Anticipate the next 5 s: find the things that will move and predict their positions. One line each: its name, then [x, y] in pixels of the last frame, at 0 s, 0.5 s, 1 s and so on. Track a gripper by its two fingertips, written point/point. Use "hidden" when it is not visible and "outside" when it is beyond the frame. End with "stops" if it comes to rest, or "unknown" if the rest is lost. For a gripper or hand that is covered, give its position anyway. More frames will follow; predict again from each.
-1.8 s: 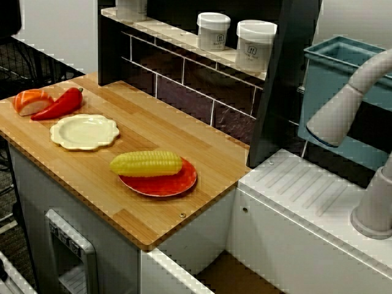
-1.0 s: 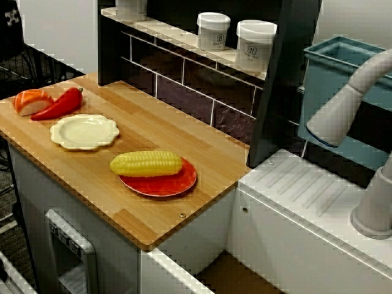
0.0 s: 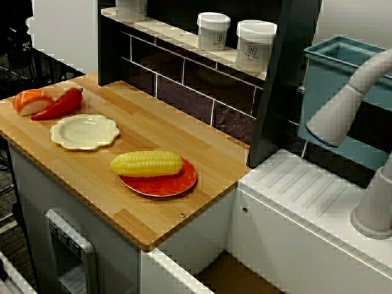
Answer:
salmon sushi toy: [33, 102] [33, 102] [33, 102] [33, 102] [33, 102] [34, 100] [31, 99] [29, 92] [23, 43] [27, 11] [44, 7]
black robot gripper: [21, 67]/[9, 53] [26, 69]/[14, 56] [26, 77]/[15, 63] [26, 86]/[15, 72] [26, 100]/[15, 85] [28, 105]/[17, 90] [29, 108]/[21, 96] [27, 101]/[19, 89] [20, 52]/[12, 42] [27, 21]/[17, 12] [46, 20]/[36, 10]

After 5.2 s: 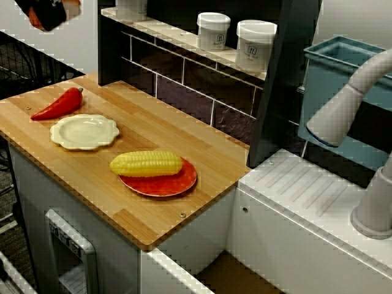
salmon sushi toy: [55, 12] [79, 38] [94, 64] [76, 79] [62, 105] [66, 115] [69, 110] [71, 115] [72, 121] [72, 124] [72, 127]
black robot gripper: [56, 27]/[45, 16] [79, 54]/[66, 41] [96, 78]/[79, 65] [79, 92]/[60, 79] [65, 118]/[46, 104] [67, 127]/[48, 112] [71, 123]/[51, 108] [73, 128]/[52, 114] [75, 134]/[53, 119] [73, 130]/[49, 114] [69, 119]/[43, 104]

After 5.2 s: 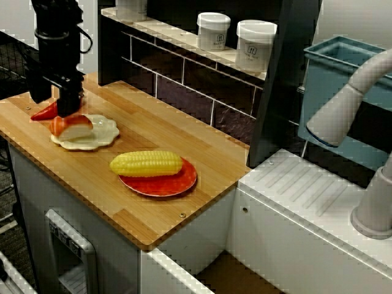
red chili pepper: [61, 105] [61, 105] [61, 105] [60, 105] [60, 105] [58, 102] [50, 82] [42, 63] [56, 75] [101, 92] [126, 104]
black robot gripper: [68, 115]/[40, 100] [70, 112]/[43, 98] [72, 109]/[46, 96] [74, 109]/[49, 97] [76, 111]/[54, 99] [76, 108]/[56, 97] [65, 89]/[50, 78] [54, 71]/[43, 60] [66, 87]/[56, 74] [106, 106]/[98, 92] [130, 117]/[122, 103]

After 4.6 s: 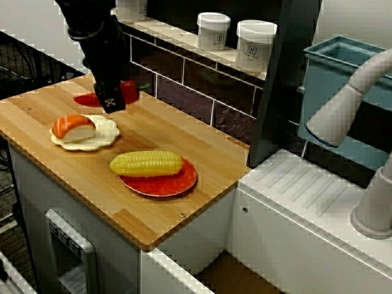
red chili pepper: [110, 96] [131, 106] [143, 108] [146, 118] stops
black robot gripper: [115, 110]/[107, 96] [133, 119]/[126, 105] [146, 121]/[140, 107] [138, 126]/[133, 105] [113, 99]/[102, 83] [85, 97]/[70, 83] [57, 95]/[38, 83] [67, 110]/[47, 96] [77, 126]/[56, 109] [85, 138]/[64, 119] [80, 133]/[64, 118]

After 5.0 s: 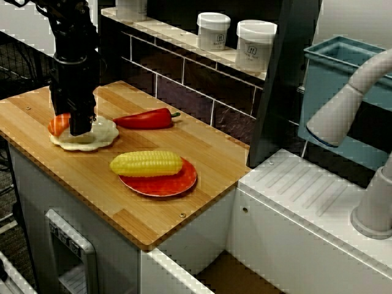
salmon sushi toy: [70, 124] [71, 95] [96, 98] [132, 115] [149, 127] [154, 132] stops
black robot gripper: [80, 133]/[64, 118] [81, 103]/[65, 89] [105, 108]/[90, 92] [140, 126]/[126, 107] [159, 134]/[143, 113] [147, 127]/[130, 106] [118, 111]/[101, 92] [95, 107]/[78, 88] [106, 142]/[90, 119] [131, 170]/[114, 143] [142, 181]/[125, 152]

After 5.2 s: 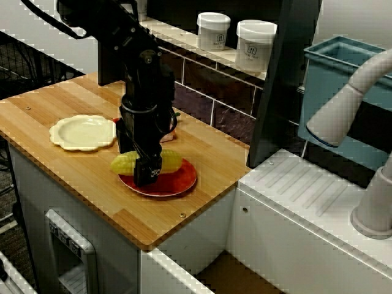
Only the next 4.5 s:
yellow corn cob: [147, 163] [139, 156] [127, 112] [101, 101] [74, 89] [66, 90] [70, 109] [71, 119] [70, 123] [69, 127]
black robot gripper: [145, 184]/[128, 154] [138, 176]/[121, 150] [142, 131]/[108, 116] [116, 118]/[83, 108] [91, 104]/[57, 100] [82, 104]/[49, 101] [85, 123]/[53, 120] [86, 128]/[54, 125] [85, 115]/[52, 111] [85, 105]/[50, 100]

